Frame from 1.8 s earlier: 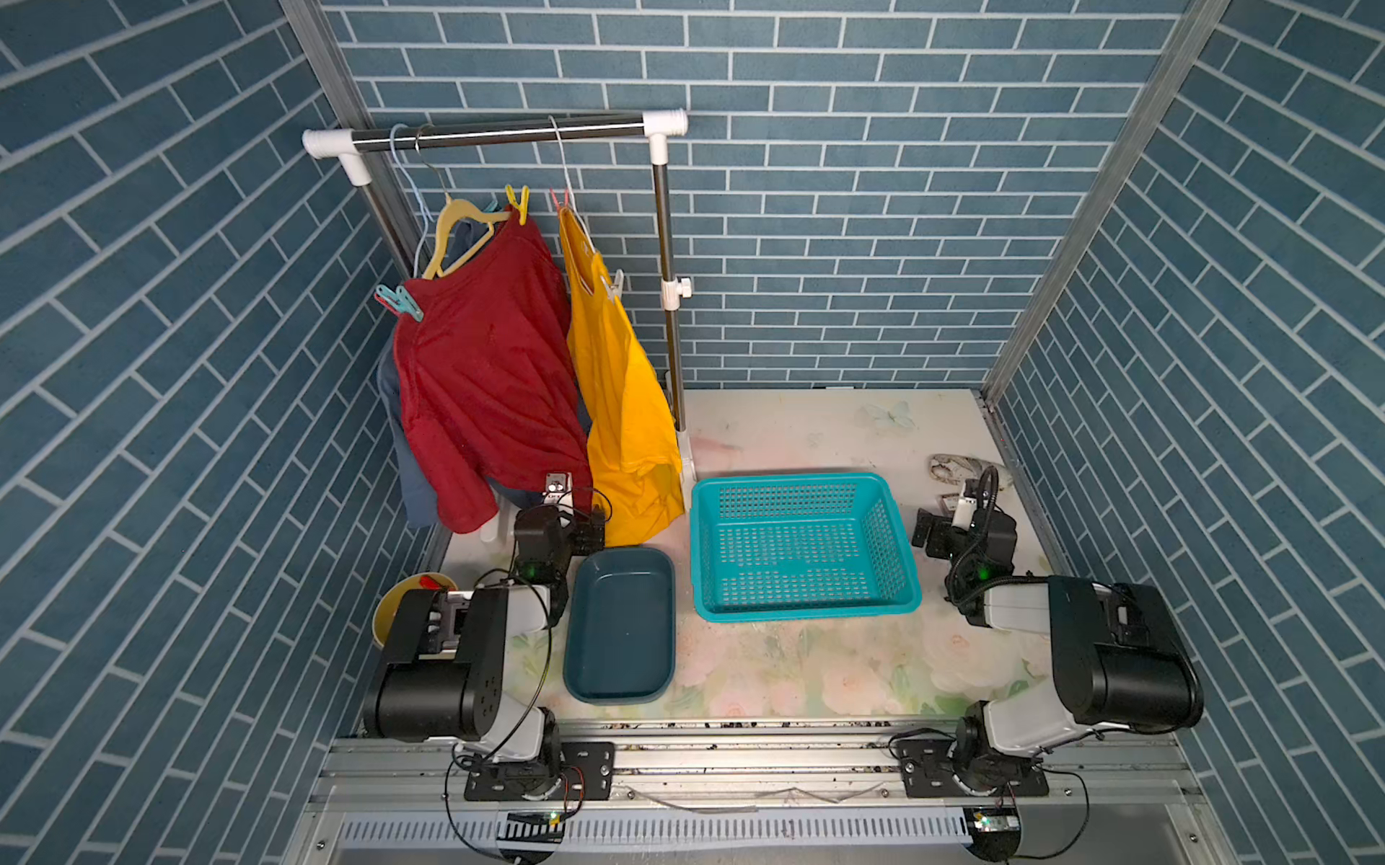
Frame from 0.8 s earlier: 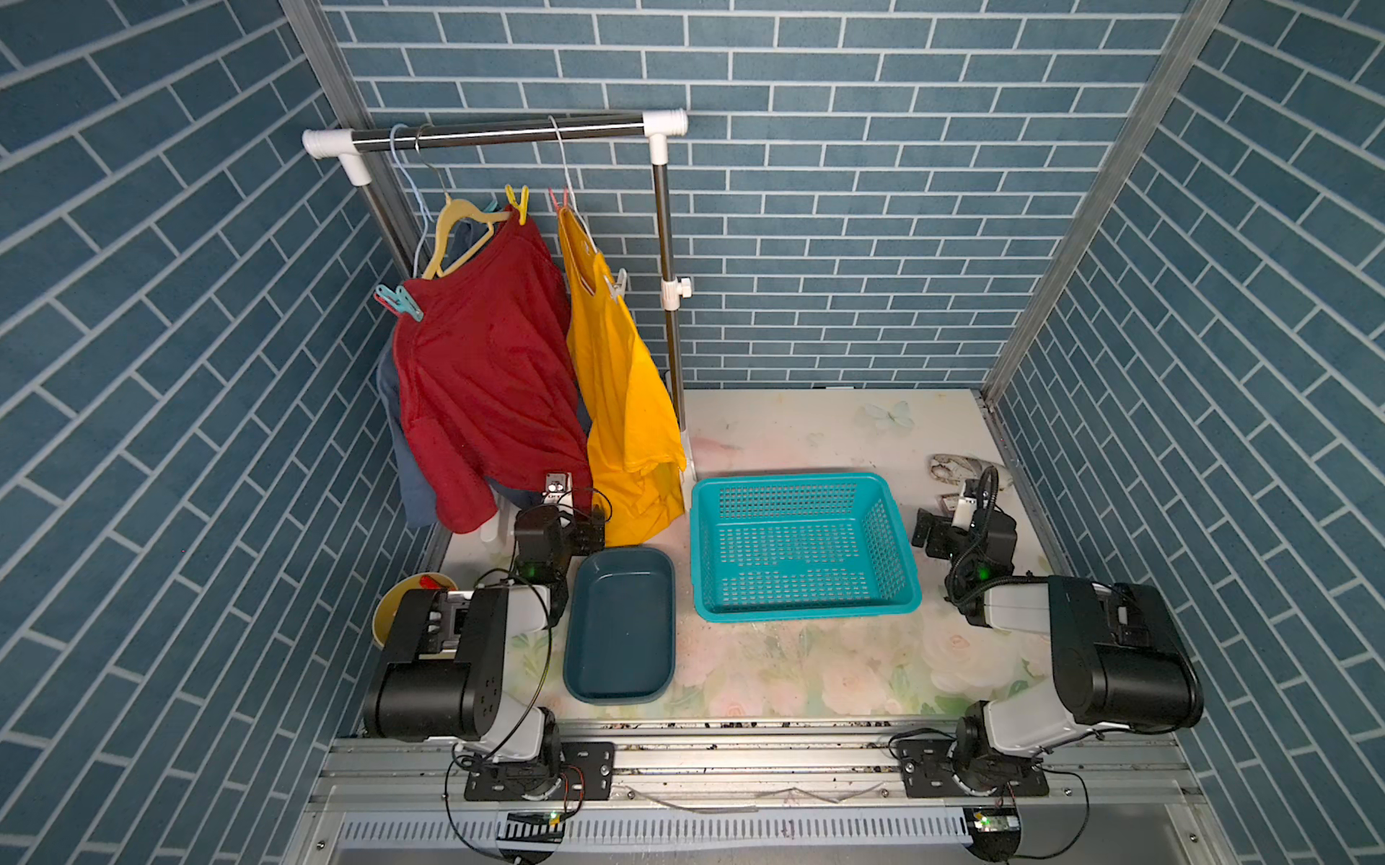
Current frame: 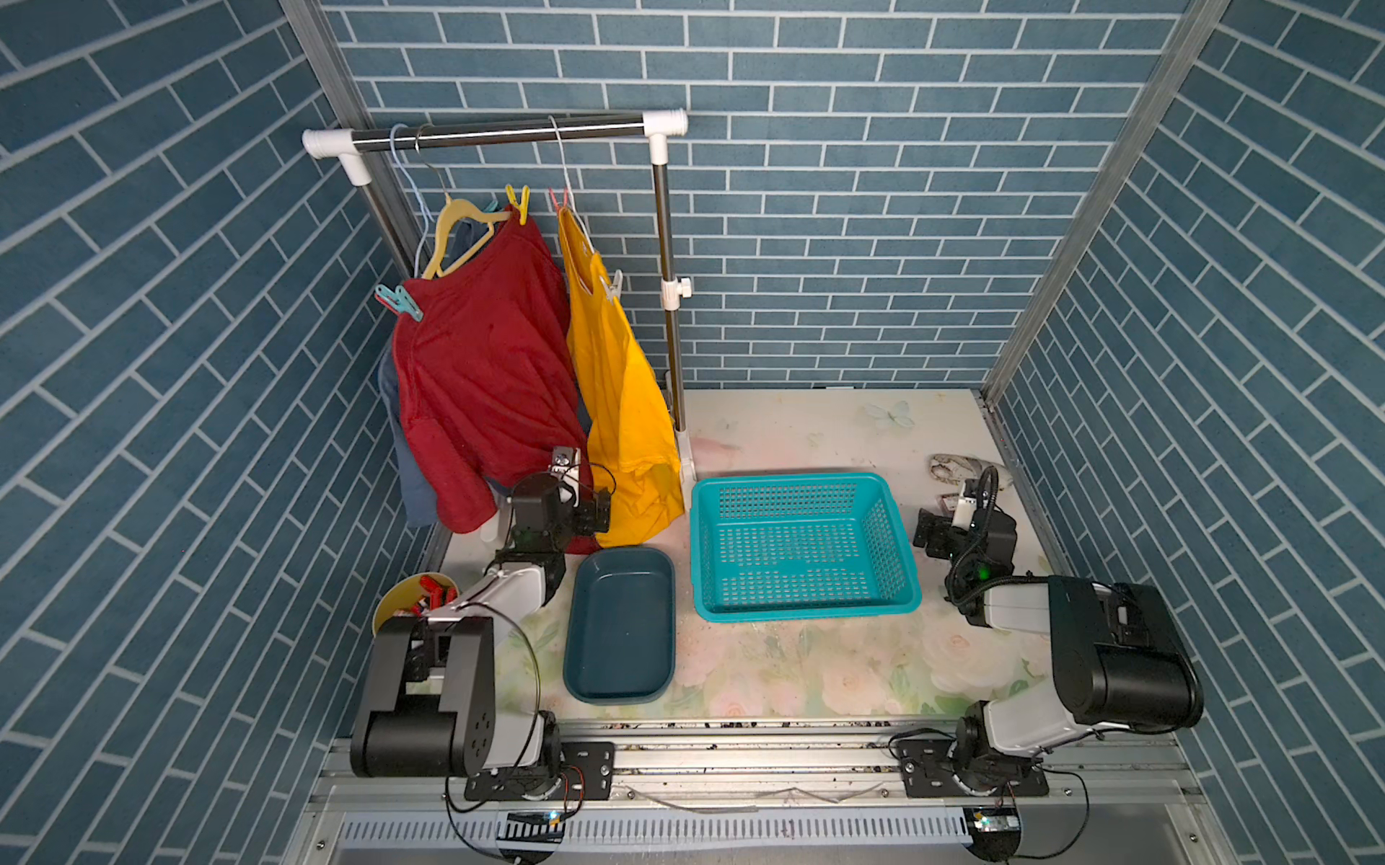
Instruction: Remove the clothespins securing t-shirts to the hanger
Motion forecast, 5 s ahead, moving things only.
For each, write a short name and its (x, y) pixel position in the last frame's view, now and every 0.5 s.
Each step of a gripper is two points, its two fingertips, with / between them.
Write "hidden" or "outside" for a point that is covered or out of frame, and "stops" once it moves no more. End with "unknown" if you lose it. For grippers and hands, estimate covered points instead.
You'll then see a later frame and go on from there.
white wire hanger: (582, 227) (582, 227) (582, 227) (582, 227) (582, 227) (582, 227) (582, 227) (582, 227) (617, 212) (608, 225) (597, 201)
red clothespin: (558, 203) (558, 203) (558, 203) (558, 203) (558, 203) (558, 203) (558, 203) (558, 203) (645, 199) (636, 210) (631, 188)
left gripper: (591, 506)/(608, 506) (578, 500)/(597, 500) (579, 482)/(600, 482) (592, 438)/(613, 438) (603, 414)/(623, 414) (589, 437)/(609, 437) (603, 382)/(625, 382) (621, 329)/(647, 329) (610, 316)/(619, 316) (599, 333)/(608, 333) (582, 332)/(591, 332)
right gripper: (913, 532)/(928, 523) (948, 478)/(961, 465) (900, 459)/(914, 448) (848, 427)/(863, 420) (753, 372)/(767, 364) (681, 358)/(694, 348) (694, 381)/(708, 372) (742, 396)/(757, 389) (781, 396)/(796, 389) (788, 398)/(803, 391) (794, 397)/(810, 390)

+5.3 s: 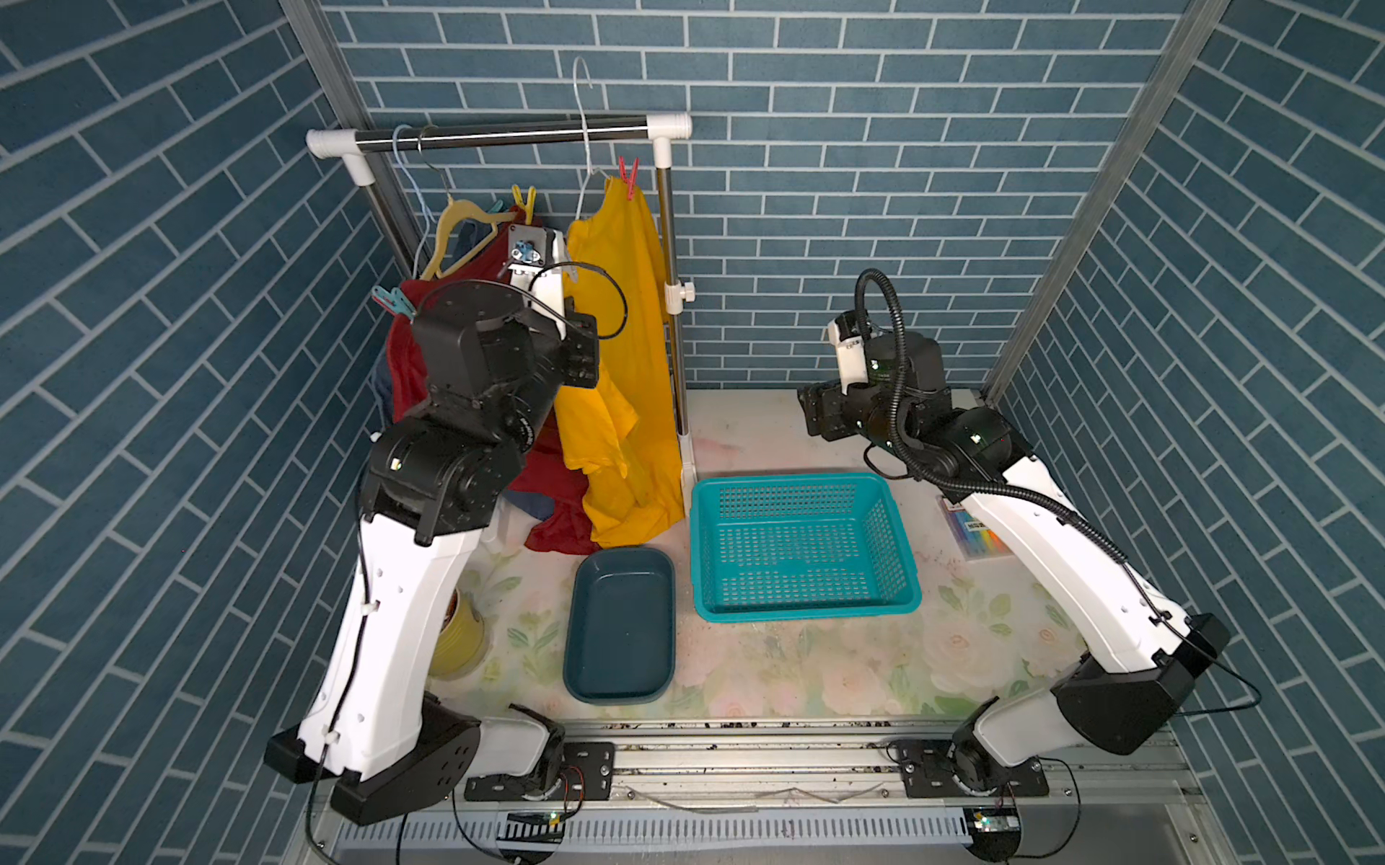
yellow t-shirt: (619, 370) (615, 369) (627, 364) (713, 319) (808, 282) (813, 384) (821, 449) (823, 470) (819, 476) (818, 480) (823, 489)
white wire hanger: (591, 186) (581, 195) (613, 180) (713, 122) (813, 65) (852, 192) (870, 303) (872, 345) (869, 354) (868, 361) (859, 388)
gray clothespin: hidden hidden (500, 303) (568, 233) (647, 167) (718, 254) (748, 331) (750, 364) stops
red clothespin: (628, 175) (646, 171) (712, 149) (842, 84) (957, 25) (966, 202) hidden hidden hidden hidden (956, 458)
left gripper: (571, 331)/(580, 331) (536, 358)/(543, 360) (528, 353)/(532, 359) (594, 288)/(597, 296) (671, 226)/(673, 235) (724, 301)/(725, 308) (745, 368)/(745, 375) (746, 397)/(746, 404) (744, 405)/(744, 412) (742, 411)/(742, 417) (722, 391)/(742, 428)
right gripper: (799, 396)/(814, 389) (835, 392)/(851, 386) (879, 386)/(896, 380) (905, 394)/(923, 390) (926, 408)/(945, 409) (965, 394)/(1030, 380) (910, 359)/(963, 340) (869, 346)/(899, 332) (863, 337)/(882, 329) (855, 327)/(866, 322) (848, 352)/(853, 349)

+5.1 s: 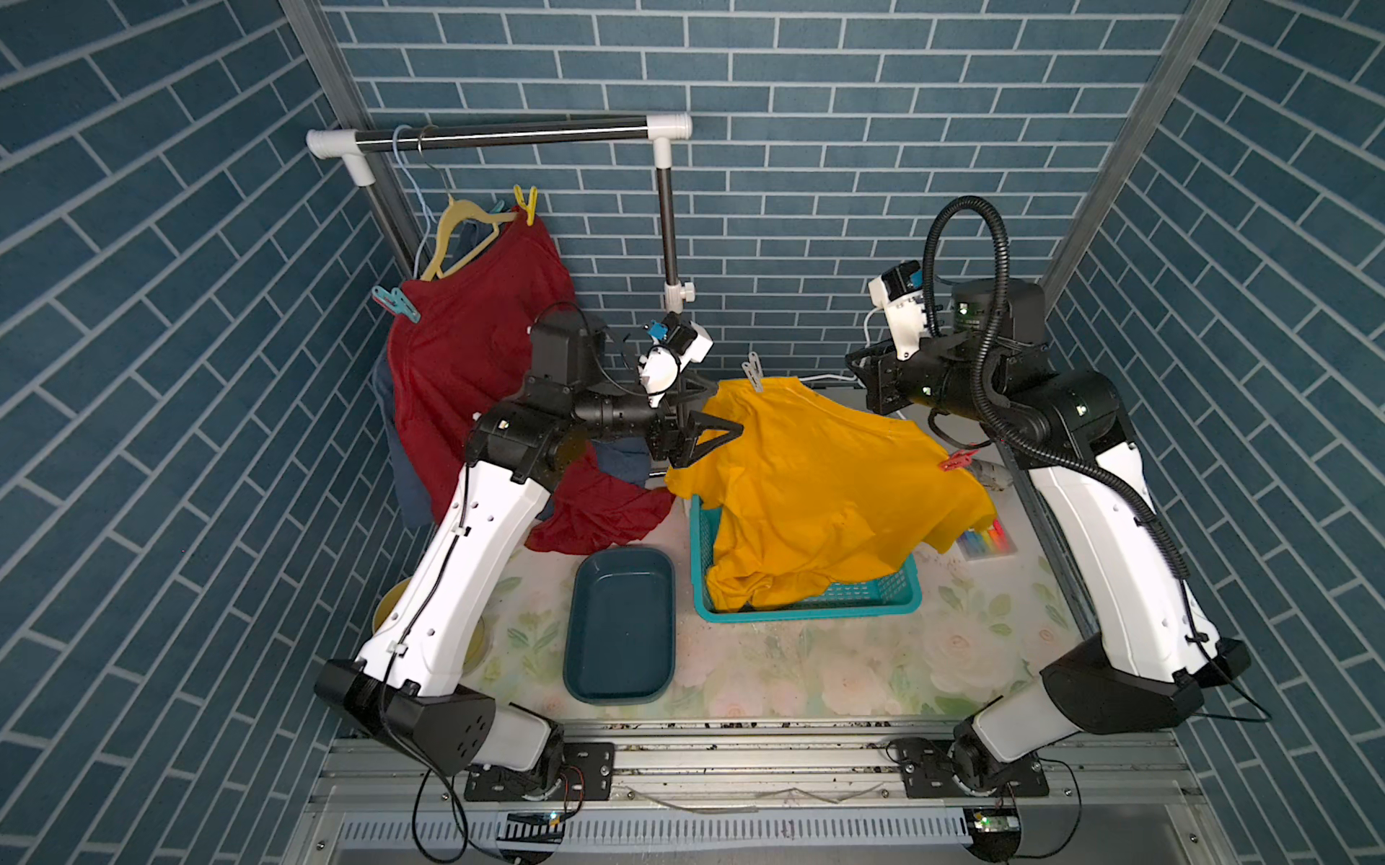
yellow t-shirt: (824, 491) (831, 504) (827, 511) stops
white wire hanger: (857, 394) (846, 407) (841, 417) (838, 426) (840, 426) (840, 427) (840, 430) (835, 433) stops
gray clothespin: (753, 372) (729, 404) (722, 425) (716, 442) (717, 445) (716, 454) (704, 454) hidden hidden hidden hidden
left gripper: (719, 387)/(742, 430) (723, 389)/(742, 435) (724, 405)/(737, 444) (724, 420)/(732, 453) (719, 432)/(726, 455) (716, 441)/(720, 452) (704, 443)/(708, 452) (645, 507)/(652, 513) (615, 545)/(624, 549) (612, 556)/(621, 559) (609, 567)/(618, 569)
right gripper: (846, 357)/(851, 355) (829, 378)/(833, 374) (819, 393)/(822, 387) (812, 405)/(815, 398) (816, 407)/(818, 400) (816, 409)/(818, 402) (818, 409)/(820, 402) (814, 412)/(817, 405) stops

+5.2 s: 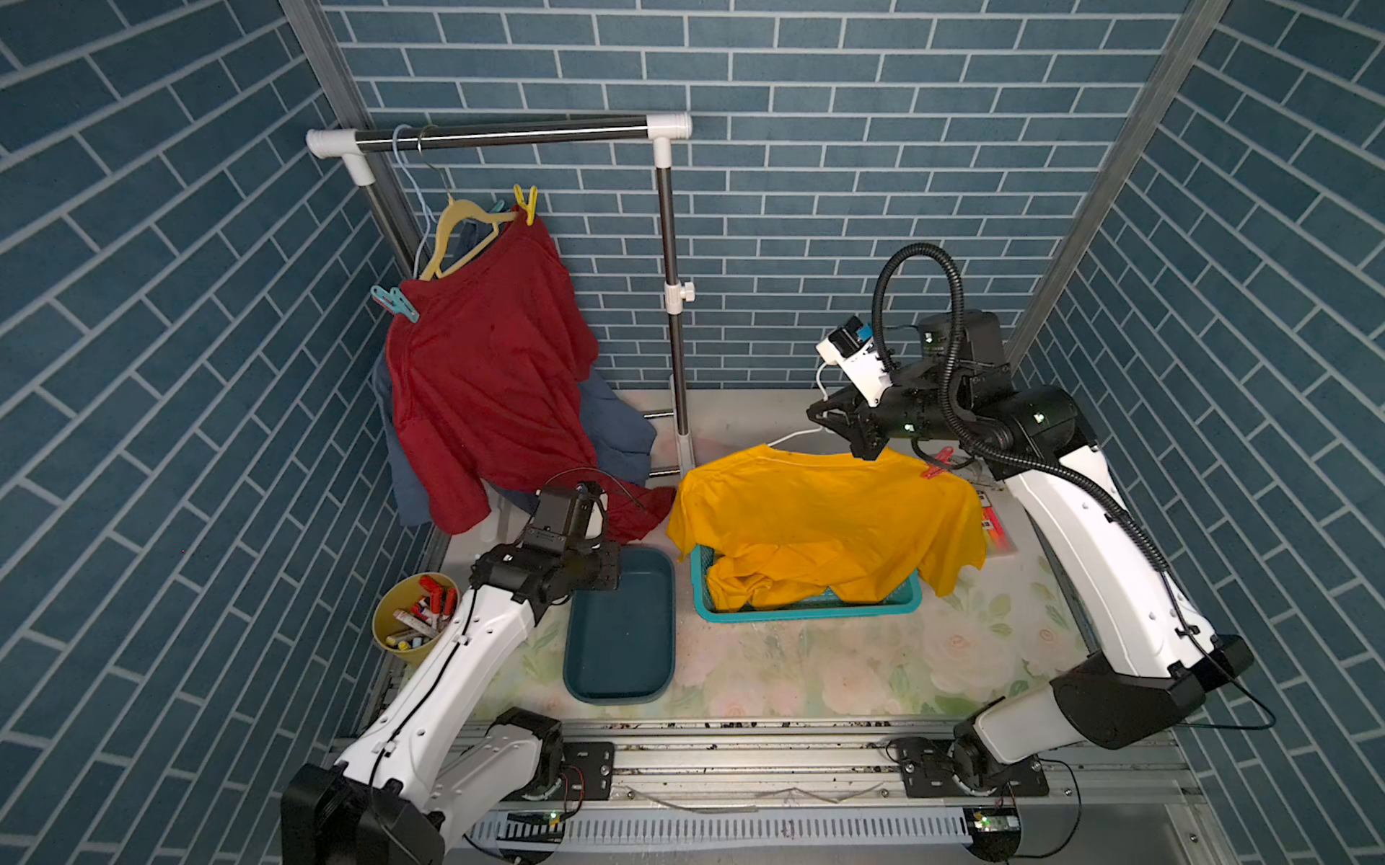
yellow t-shirt: (824, 521) (824, 521) (822, 522) (822, 528) (821, 531) (808, 527) (786, 522) (778, 525) stops
white wire hanger: (827, 435) (825, 434) (820, 433) (818, 437) (816, 441) (799, 439) (773, 434) (765, 436) stops
red clothespin: (939, 465) (938, 466) (932, 472) (931, 476) (932, 478) (909, 471) (887, 464) stops
left gripper: (608, 571)/(617, 573) (611, 545)/(631, 541) (670, 436)/(682, 444) (753, 445)/(763, 457) (766, 454)/(769, 462) (753, 456)/(755, 463) (726, 453)/(728, 459) (717, 458)/(719, 465) stops
right gripper: (807, 413)/(809, 409) (805, 413)/(808, 408) (795, 412)/(799, 406) (790, 418)/(794, 412) (792, 423)/(794, 416) (828, 422)/(850, 397) (851, 451)/(863, 419) (866, 462)/(877, 430) (874, 466)/(889, 435) stops

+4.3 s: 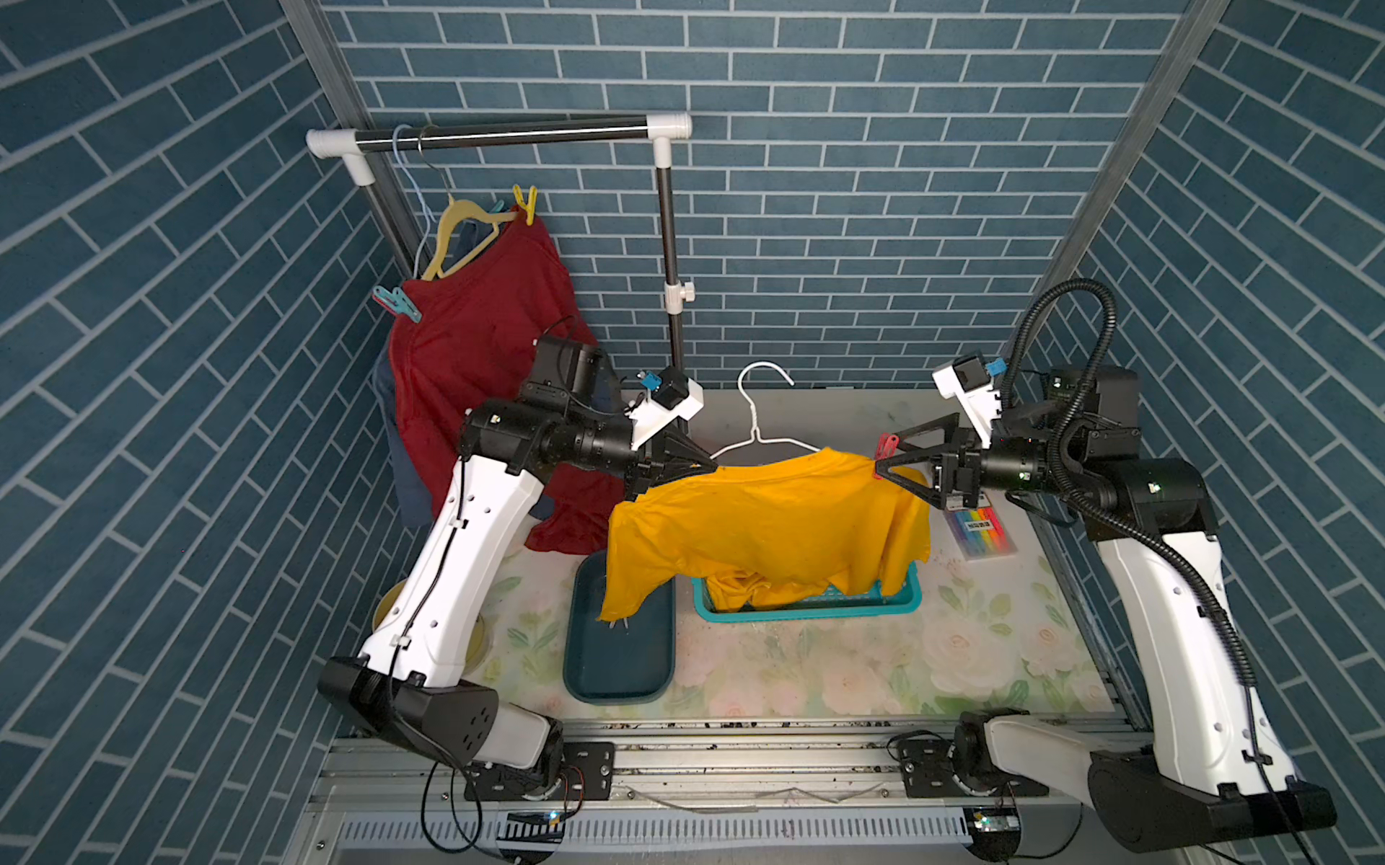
yellow t-shirt: (766, 528) (769, 528) (771, 528) (774, 529) (777, 528) (783, 526) (797, 527) (812, 527) (808, 536) (794, 549) (792, 557)
white wire hanger: (762, 439) (763, 439) (764, 439) (765, 438) (767, 433) (775, 428) (792, 429) (809, 430) (810, 443) (800, 464) (786, 483)
red clothespin: (885, 454) (886, 458) (887, 461) (889, 461) (892, 461) (897, 459) (906, 461) (914, 462) (924, 462) (923, 464) (877, 478)
left gripper: (714, 463)/(716, 469) (715, 464)/(717, 470) (716, 465)/(718, 471) (718, 465)/(720, 471) (722, 461)/(724, 468) (732, 456)/(732, 462) (749, 455)/(749, 462) (766, 454)/(766, 461) (767, 464)/(767, 471) (761, 479)/(762, 486) (768, 483)/(776, 493)
right gripper: (874, 467)/(892, 439) (878, 467)/(889, 443) (881, 467)/(886, 446) (882, 466)/(885, 449) (881, 465)/(885, 450) (887, 463)/(890, 449) (901, 457)/(902, 445) (916, 452)/(915, 442) (929, 449)/(927, 440) (930, 451)/(928, 442) (881, 465)/(880, 458)

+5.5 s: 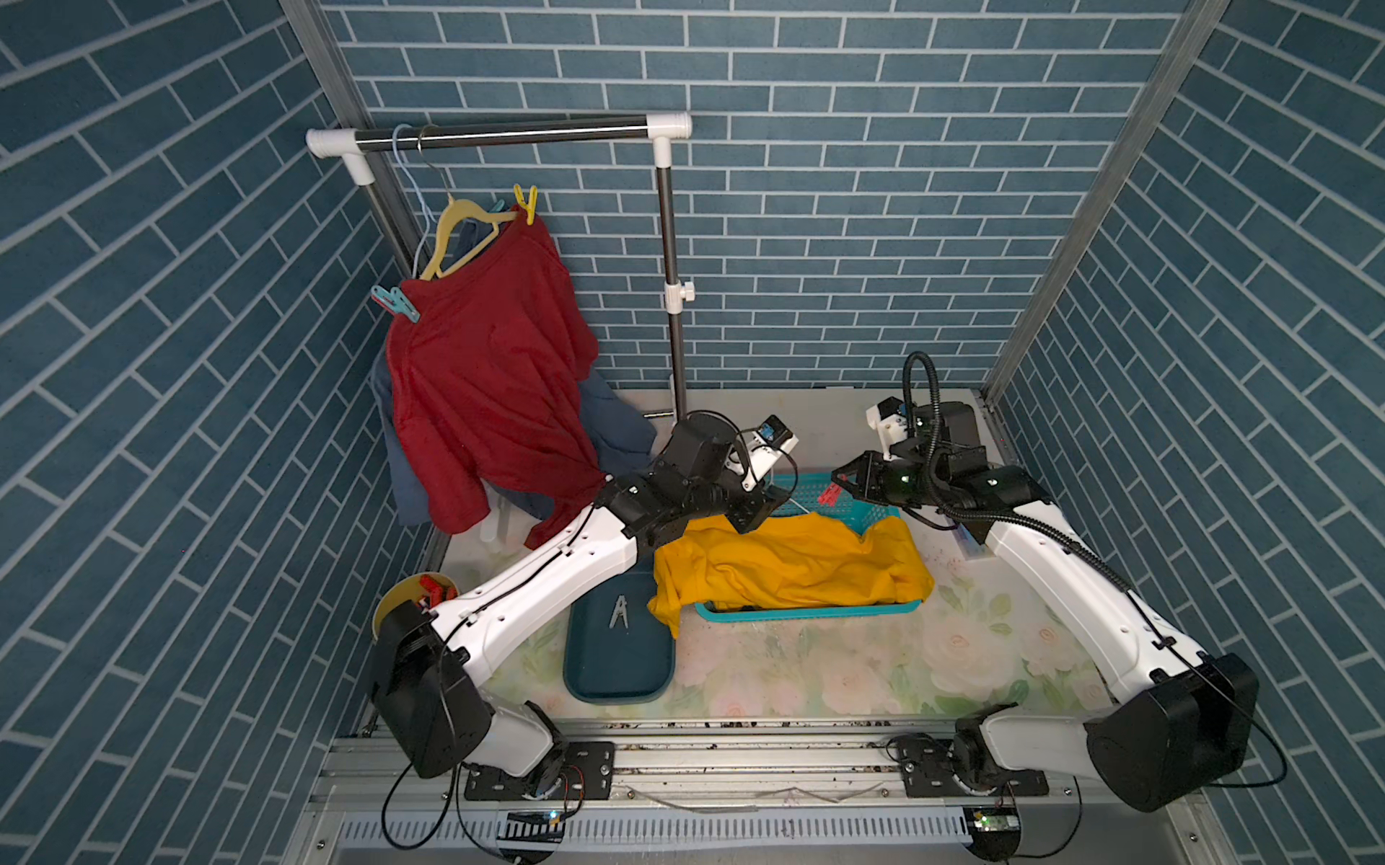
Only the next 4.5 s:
white wire hanger: (773, 502) (773, 502) (773, 502) (773, 502) (773, 502) (773, 502) (773, 502) (772, 500) (770, 497) (777, 461)
red clothespin: (831, 493) hidden hidden (727, 476) hidden (643, 595) stops
left gripper: (775, 487)/(790, 500) (811, 487)/(820, 500) (820, 489)/(824, 497) (703, 502)/(710, 508) (631, 569)/(644, 572) (634, 548)/(655, 549) (701, 497)/(719, 489) (721, 498)/(733, 491) (729, 506)/(736, 504) (725, 480)/(731, 478)
right gripper: (833, 480)/(833, 474) (820, 479)/(820, 471) (809, 480)/(809, 469) (801, 472)/(820, 450) (782, 487)/(798, 466) (772, 490)/(784, 469) (772, 494)/(783, 473) (783, 493)/(791, 471) (796, 491)/(801, 467) (827, 463)/(835, 448)

